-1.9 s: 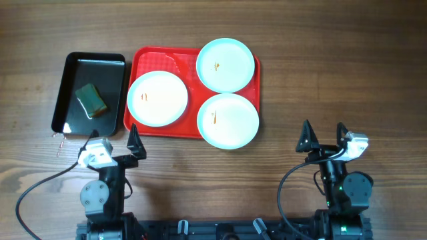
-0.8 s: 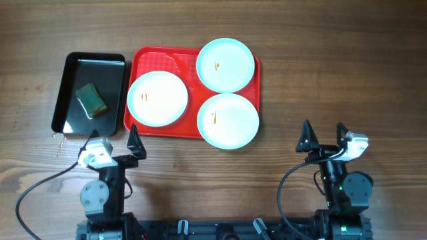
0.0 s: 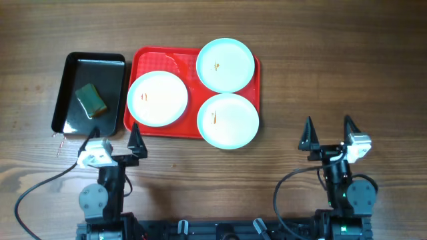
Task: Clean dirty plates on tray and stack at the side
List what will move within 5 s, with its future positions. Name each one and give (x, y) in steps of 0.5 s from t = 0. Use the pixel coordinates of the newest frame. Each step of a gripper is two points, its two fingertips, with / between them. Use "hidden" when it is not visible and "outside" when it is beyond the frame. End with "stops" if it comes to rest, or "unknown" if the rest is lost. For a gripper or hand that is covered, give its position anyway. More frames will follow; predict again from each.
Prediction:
robot's left gripper: (98, 126)/(133, 122) (89, 110)/(129, 109) (93, 79)/(129, 69) (82, 90)/(109, 66) (66, 98)/(91, 73) (63, 96)/(88, 70) (75, 101)/(96, 80) (84, 104)/(104, 90) (87, 103)/(100, 94) (93, 100)/(95, 98) (92, 95)/(92, 95)
robot's right gripper: (309, 117)/(345, 115) (302, 89)/(341, 78) (283, 44)/(312, 35) (208, 59)/(225, 54) (177, 92)/(186, 91) (185, 89)/(192, 88) (187, 91)/(187, 91) stops

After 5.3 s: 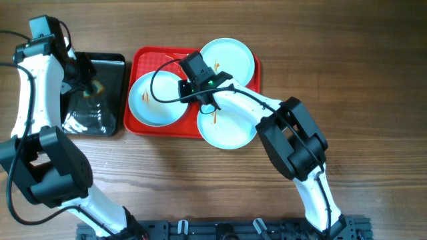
green and yellow sponge: (93, 87) (119, 93) (147, 103) (148, 106) (148, 105) (157, 94) (167, 88) (132, 72) (103, 90) stops
pale blue plate: (159, 98) (158, 100) (157, 103) (159, 102) (159, 99) (155, 102) (155, 103) (155, 103) (153, 103) (173, 65) (212, 58)
robot's left gripper: (89, 81)/(89, 81) (134, 75)/(134, 75) (144, 94)/(145, 94) (148, 102)/(148, 102) (149, 99)/(149, 99) (152, 90)/(152, 90) (169, 88)/(169, 88) (107, 81)/(107, 81) (99, 84)/(99, 84) stops
robot's right gripper: (186, 92)/(186, 91) (185, 93)/(185, 93) (184, 93)/(184, 93) (184, 93)/(185, 93) (186, 92)/(186, 92) (183, 94)/(183, 94) (183, 95)/(183, 95) (184, 98)/(184, 98) (182, 91)/(182, 91) (204, 50)/(204, 50) (189, 45)/(189, 45)

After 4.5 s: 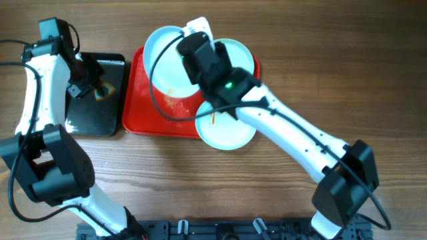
pale blue plate: (173, 62) (215, 58) (256, 53) (287, 75) (301, 93) stops
pale blue plate: (226, 122) (226, 122) (226, 122) (226, 122) (222, 122) (213, 122) (204, 121) (198, 121) (194, 119) (175, 111) (156, 103)
robot's right gripper: (203, 48)/(204, 48) (188, 46)/(188, 46) (241, 46)/(241, 46) (330, 93)/(330, 94) (309, 86)/(321, 93) (254, 120)/(261, 123) (252, 127)/(252, 127) (215, 110)/(216, 110) (220, 120)/(234, 120) (205, 111)/(205, 111) (181, 94)/(192, 93)

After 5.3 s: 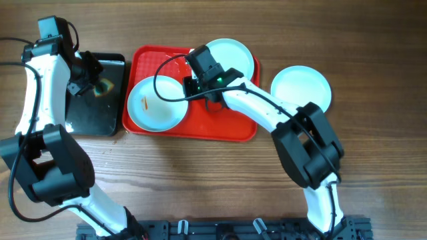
green and yellow sponge: (102, 87) (104, 86) (135, 84) (154, 88) (161, 100) (161, 101) (151, 90) (152, 88) (149, 84) (129, 77) (126, 76)
pale blue plate: (157, 103) (162, 104) (167, 101) (168, 99) (170, 98) (168, 90) (165, 90) (165, 95) (169, 92) (189, 59) (227, 56)
robot's left gripper: (98, 80)/(98, 80) (99, 80)/(100, 80) (131, 75)/(131, 75) (153, 79)/(153, 79) (167, 112)/(167, 112) (154, 90)/(154, 90) (172, 90)/(172, 90) (157, 100)/(157, 100) (150, 60)/(150, 60) (123, 68)/(123, 68) (123, 69)/(123, 69)
robot's right gripper: (184, 89)/(194, 87) (189, 99)/(190, 99) (196, 98)/(196, 98) (196, 97)/(197, 97) (197, 96)/(197, 96) (196, 94)/(196, 94) (198, 93)/(198, 93) (194, 96)/(194, 96) (191, 95)/(197, 95) (210, 75)/(210, 75) (202, 48)/(203, 48)

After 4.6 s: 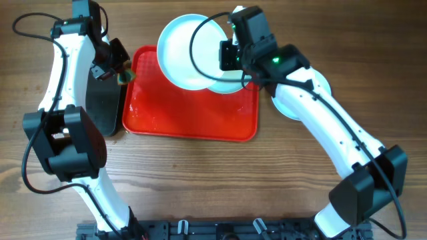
green and yellow sponge: (125, 76) (126, 76) (126, 77) (127, 77) (129, 76) (131, 76) (157, 91) (172, 100) (175, 86) (186, 77) (179, 93)
pale blue plate: (193, 52) (236, 57) (278, 62) (297, 71) (299, 82) (301, 92) stops
pale blue plate: (225, 66) (225, 66) (225, 66) (217, 73) (204, 84) (191, 94) (185, 99) (181, 95) (181, 83) (185, 80) (183, 84)
robot's left gripper: (123, 69)/(123, 69) (123, 69)/(123, 69) (123, 70)/(123, 70) (123, 70)/(123, 70) (123, 69)/(123, 69) (123, 69)/(123, 69) (155, 69)/(155, 69) (184, 109)/(184, 109) (166, 81)/(166, 81) (162, 53)/(162, 53) (175, 98)/(175, 98)
robot's right gripper: (227, 50)/(227, 50) (196, 47)/(196, 47) (240, 58)/(241, 58) (342, 81)/(343, 81) (243, 76)/(251, 79) (208, 78)/(220, 77) (209, 93)/(209, 93) (209, 92)/(210, 92) (208, 90)/(208, 90) stops

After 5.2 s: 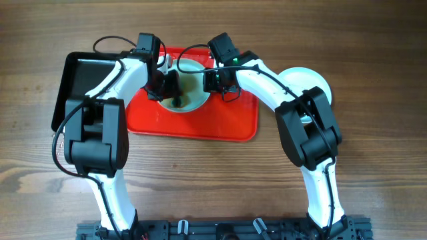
green and yellow sponge: (177, 99) (173, 101) (170, 94) (151, 83) (139, 78) (139, 78) (111, 81) (94, 83) stops
pale blue plate: (182, 85) (178, 95) (176, 95) (175, 93) (232, 90) (325, 93) (262, 77) (224, 76) (219, 88) (224, 80) (264, 71)
robot's left gripper: (179, 94)/(179, 94) (169, 80)/(170, 80) (183, 90)/(183, 90) (139, 72)/(139, 72) (135, 70)/(135, 70) (135, 70)/(135, 70) (132, 70)/(133, 70) (90, 77)/(90, 77) stops
robot's right gripper: (209, 88)/(209, 88) (204, 90)/(204, 90) (204, 91)/(204, 91) (203, 90)/(204, 90) (259, 61)/(259, 62) (355, 83)/(355, 83) (327, 65)/(327, 65) (275, 67)/(275, 67) (240, 92)/(252, 95) (237, 94)/(238, 94) (293, 76)/(294, 76)

